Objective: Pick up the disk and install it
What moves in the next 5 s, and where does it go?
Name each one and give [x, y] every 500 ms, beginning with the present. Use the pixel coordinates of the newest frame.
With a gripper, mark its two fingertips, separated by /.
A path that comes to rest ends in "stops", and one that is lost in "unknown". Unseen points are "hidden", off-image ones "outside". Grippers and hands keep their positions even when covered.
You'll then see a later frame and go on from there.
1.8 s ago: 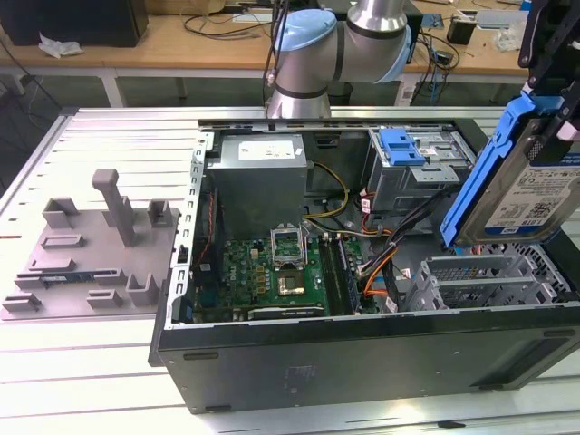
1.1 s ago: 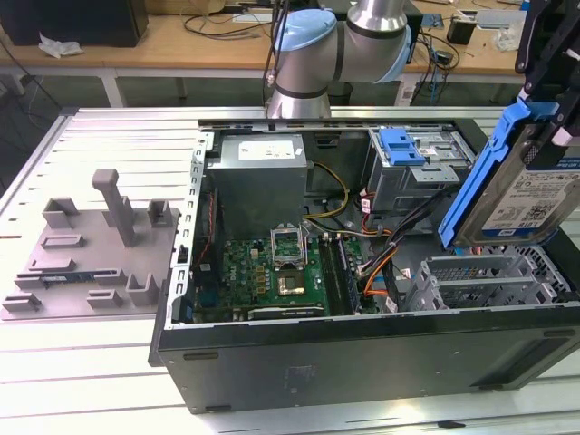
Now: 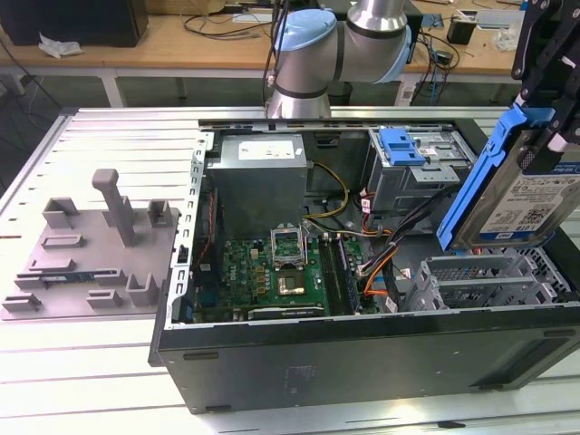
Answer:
hard disk in blue caddy: [526, 180] [526, 181] [524, 182] [521, 183] [521, 185] [520, 186] [519, 190] [519, 193] [519, 195] stops
gripper: [513, 151]/[528, 172] [513, 151]/[529, 173] [511, 152]/[526, 174] [508, 153]/[524, 175] [507, 155]/[523, 176] [507, 157]/[522, 178] [506, 162]/[522, 183] [506, 163]/[521, 185] [506, 165]/[521, 187] [507, 168]/[522, 190] [508, 171]/[524, 193]

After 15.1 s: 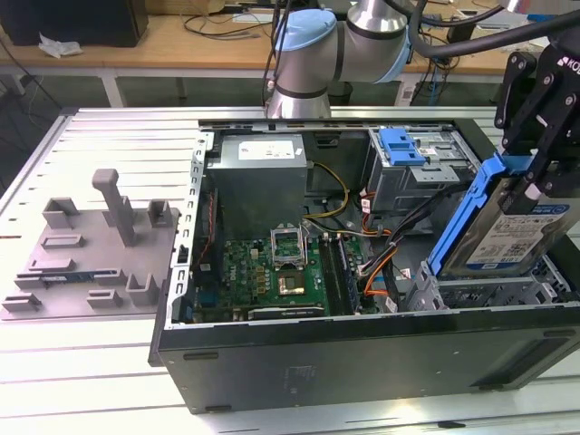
hard disk in blue caddy: [510, 218] [509, 220] [508, 222] [508, 223] [508, 224] [511, 220] [515, 214] [519, 207] [523, 201] stops
gripper: [496, 190]/[509, 211] [495, 192]/[508, 213] [493, 194]/[506, 216] [491, 197]/[504, 219] [491, 198]/[503, 220] [493, 195]/[506, 216] [498, 187]/[511, 208] [504, 177]/[519, 198] [510, 168]/[525, 190] stops

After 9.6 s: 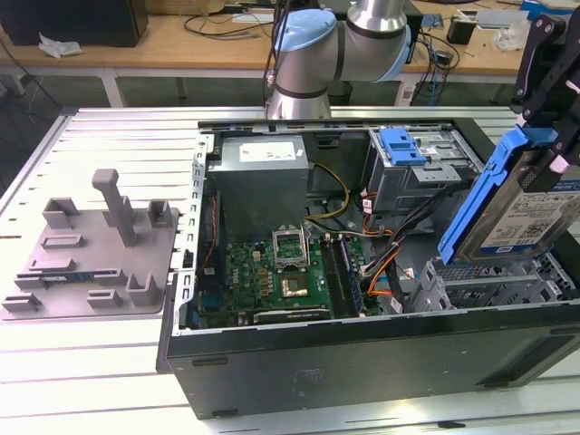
gripper: [512, 168]/[528, 190] [514, 168]/[530, 189] [514, 168]/[530, 190] [513, 169]/[529, 191] [512, 170]/[528, 192] [511, 172]/[527, 193] [510, 173]/[526, 195] [509, 175]/[525, 196] [508, 176]/[524, 198] stops

